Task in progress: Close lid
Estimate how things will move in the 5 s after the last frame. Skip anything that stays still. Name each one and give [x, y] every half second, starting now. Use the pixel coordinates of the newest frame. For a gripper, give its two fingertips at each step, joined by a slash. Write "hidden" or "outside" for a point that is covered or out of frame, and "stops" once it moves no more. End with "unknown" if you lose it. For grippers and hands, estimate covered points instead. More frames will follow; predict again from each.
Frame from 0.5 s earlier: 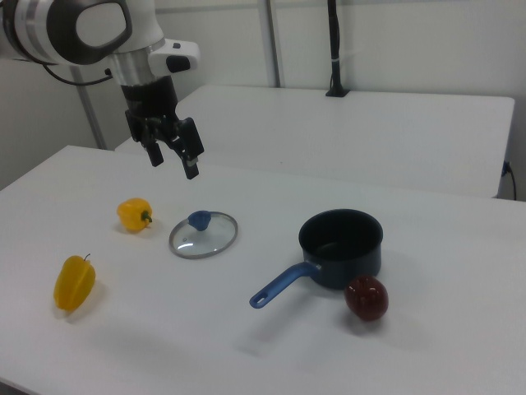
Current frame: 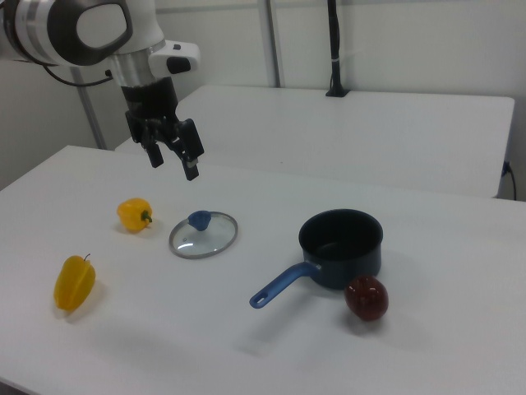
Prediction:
glass lid with blue knob: [203, 234] [203, 234] [203, 234] [203, 234] [204, 234] [204, 233] [205, 232] [205, 231] [210, 222] [215, 212] [221, 201]
gripper: [193, 177]/[161, 166] [197, 177]/[165, 166] [206, 181]/[177, 169] [206, 205]/[181, 193] [210, 227]/[188, 216] [212, 225]/[190, 215] [214, 215]/[192, 204] [210, 224]/[188, 213] [208, 226]/[194, 219] [209, 219]/[195, 212] [221, 195]/[208, 188]

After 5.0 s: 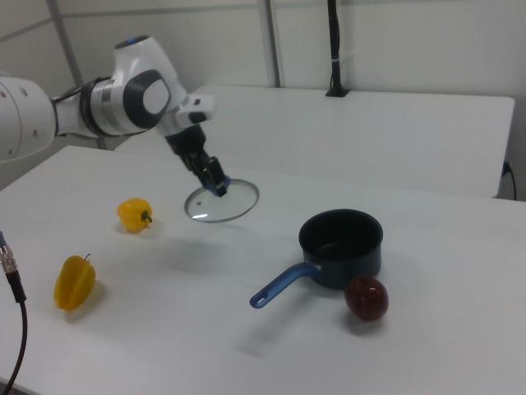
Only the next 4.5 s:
glass lid with blue knob: [221, 200] [262, 209] [303, 218] [344, 227] [342, 230] stops
gripper: [223, 194]/[210, 186] [291, 197]/[274, 189] [338, 211]/[318, 201] [350, 223]/[330, 212] [338, 218]/[318, 208] [343, 226]/[323, 216] [346, 226]/[326, 216] [346, 226]/[325, 215] [343, 219]/[314, 205] [316, 193]/[286, 181]

